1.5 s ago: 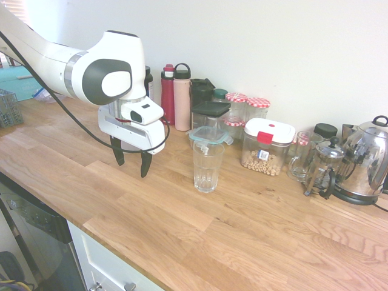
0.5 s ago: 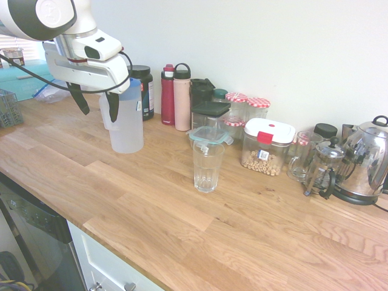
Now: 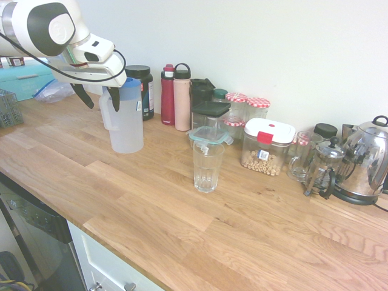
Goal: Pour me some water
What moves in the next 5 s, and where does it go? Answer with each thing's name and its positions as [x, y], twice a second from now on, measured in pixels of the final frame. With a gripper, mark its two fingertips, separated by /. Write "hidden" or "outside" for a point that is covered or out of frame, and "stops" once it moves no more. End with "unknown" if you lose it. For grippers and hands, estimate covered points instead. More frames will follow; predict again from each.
translucent pitcher with blue lid: [124, 116] [124, 116] [124, 116] [124, 116] [123, 113] [131, 99] [160, 84] [199, 75] [245, 117] [251, 154] [255, 158]
gripper: [115, 107]/[91, 105] [124, 105]/[101, 102] [123, 105]/[104, 102] [116, 107]/[107, 105] [112, 105]/[110, 105] [114, 88]/[112, 88] [154, 69]/[151, 69] [211, 50]/[208, 50] [268, 78]/[265, 79] [267, 125]/[264, 126] [256, 135]/[254, 136]

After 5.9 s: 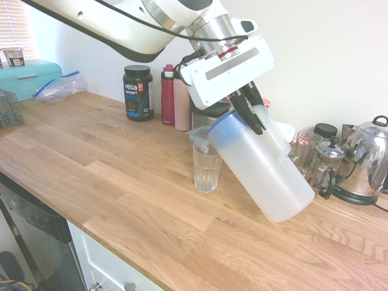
translucent pitcher with blue lid: [261, 164] [259, 170] [255, 158] [230, 93] [160, 67] [121, 65] [122, 85] [128, 102] [133, 111] [137, 114] [137, 114]
gripper: [260, 121]/[258, 123] [259, 128]/[257, 130] [258, 124]/[256, 125] [250, 56]/[247, 57] [162, 22]/[159, 23] [123, 48]/[120, 48] [123, 82]/[121, 82] [124, 96]/[122, 97] [131, 104]/[129, 104] [135, 106]/[133, 106] [138, 101]/[132, 102]

